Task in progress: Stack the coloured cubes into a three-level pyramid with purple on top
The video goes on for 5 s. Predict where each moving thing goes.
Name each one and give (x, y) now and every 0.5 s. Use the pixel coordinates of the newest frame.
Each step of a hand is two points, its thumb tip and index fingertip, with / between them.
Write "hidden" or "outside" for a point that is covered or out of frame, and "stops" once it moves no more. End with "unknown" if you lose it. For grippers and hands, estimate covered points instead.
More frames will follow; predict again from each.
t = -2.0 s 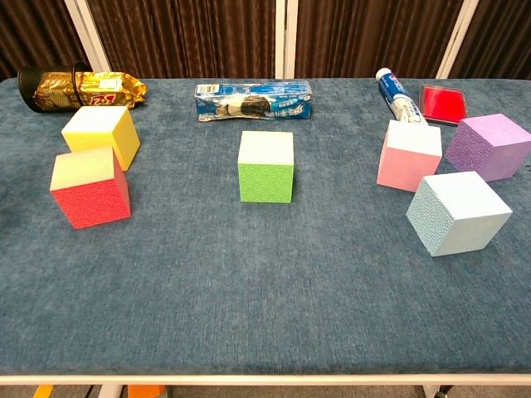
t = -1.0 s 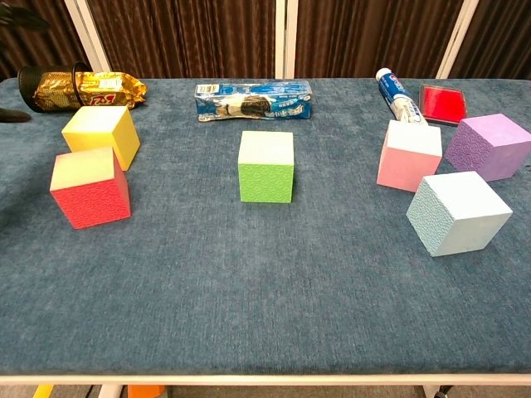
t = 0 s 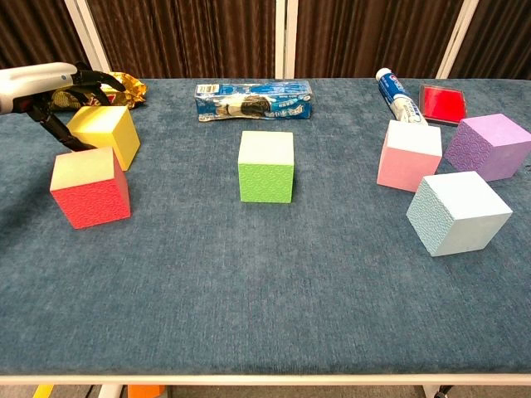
yellow cube: (103, 138) (127, 117) (173, 135) (189, 159) (200, 162) (206, 163) (209, 162) (204, 165) stops
left robot hand: (97, 150)/(124, 90) (124, 129)/(145, 67) (173, 148)/(197, 84) (192, 172)/(209, 109) (204, 175)/(221, 114) (212, 178)/(228, 119) (215, 177)/(230, 117) (210, 180)/(228, 120) (207, 180)/(229, 123) (203, 178)/(227, 122) (207, 173)/(228, 116)

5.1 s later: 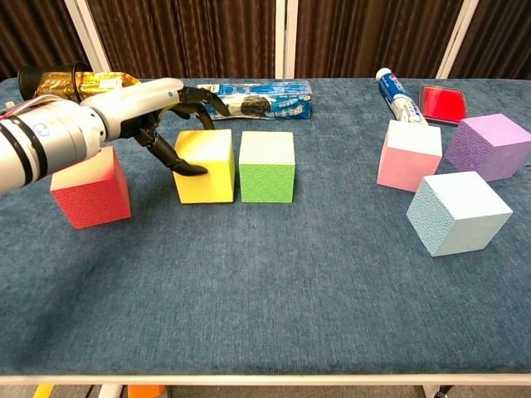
yellow cube: (203, 166) (210, 165) stops
pink cube: (409, 156) (409, 156) (409, 156) (409, 156) (409, 156) (409, 156) (409, 156) (409, 156) (399, 142) (367, 155) (338, 160)
left robot hand: (207, 172)/(228, 115) (214, 172)/(234, 114) (218, 175)/(239, 117) (219, 177)/(241, 119) (197, 164)/(221, 98) (164, 142)/(189, 59) (15, 100)/(22, 5) outside outside outside outside
right robot hand: outside outside outside outside outside outside (452, 141)/(441, 73) (421, 161)/(423, 110) (404, 149)/(413, 108) (376, 163)/(370, 120) (349, 167)/(337, 126)

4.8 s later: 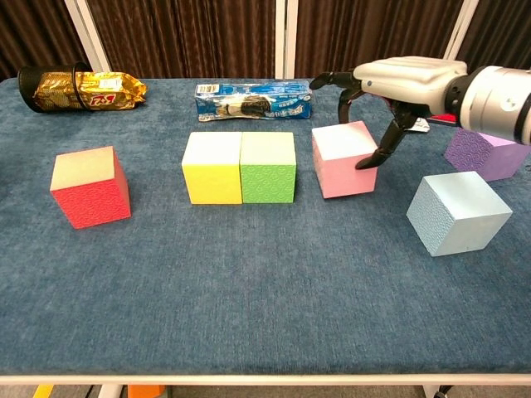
pink cube: (344, 159) (328, 160) (324, 165) stops
red cube: (91, 187) (91, 187) (91, 187) (91, 187) (91, 187) (91, 187) (91, 187) (91, 187) (92, 170) (80, 147) (57, 127)
left robot hand: outside outside outside outside outside outside (51, 188)/(63, 107) (90, 202)/(90, 126) (87, 183)/(85, 108) (73, 158)/(69, 84) (51, 137)/(47, 63)
right robot hand: (356, 167)/(344, 125) (338, 167)/(328, 126) (333, 172)/(324, 131) (329, 174)/(321, 133) (331, 171)/(317, 120) (345, 143)/(310, 54) (424, 84)/(419, 0) (457, 74)/(448, 0) (459, 103)/(437, 29) (484, 150)/(440, 78) (507, 209)/(452, 145)

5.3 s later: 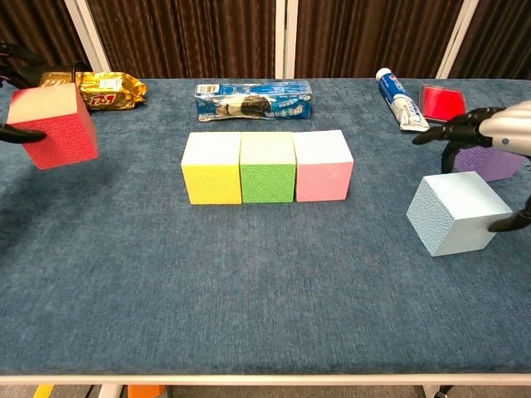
red cube: (53, 125) (71, 100) (140, 100) (186, 107) (206, 112) (222, 122) (227, 122) stops
light blue cube: (457, 213) (460, 122) (494, 27) (522, 18) (529, 21) (529, 27) (529, 35) (529, 41) (529, 47) (529, 50) (529, 53)
left robot hand: (46, 136)/(44, 62) (61, 109)/(63, 35) (131, 106)/(137, 38) (179, 112)/(182, 47) (200, 118)/(203, 51) (217, 130)/(224, 60) (221, 129)/(229, 60) stops
right robot hand: (489, 229)/(446, 174) (491, 129)/(465, 80) outside outside outside outside outside outside outside outside outside

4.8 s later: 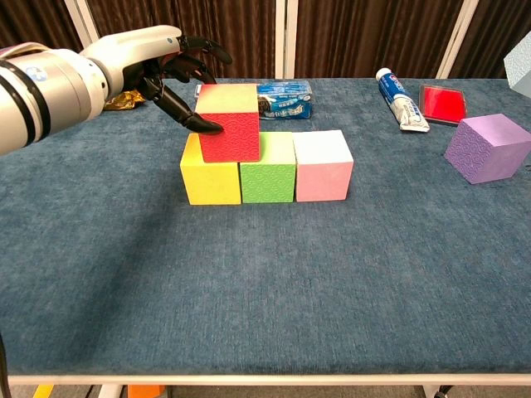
light blue cube: (529, 52) (529, 54) (529, 58) (529, 59) (529, 58) (492, 63) (392, 81) (353, 110) (325, 111) (306, 112) (296, 117)
left robot hand: (222, 129)/(231, 62) (222, 128)/(231, 61) (222, 130)/(231, 63) (221, 130)/(232, 62) (218, 126)/(230, 59) (112, 97)/(118, 17) outside outside outside outside outside
right robot hand: outside outside outside outside outside (509, 69)/(494, 12) (417, 87)/(398, 39) (373, 115)/(358, 72) (342, 114)/(327, 72) (317, 114)/(304, 73) (305, 119)/(295, 79)

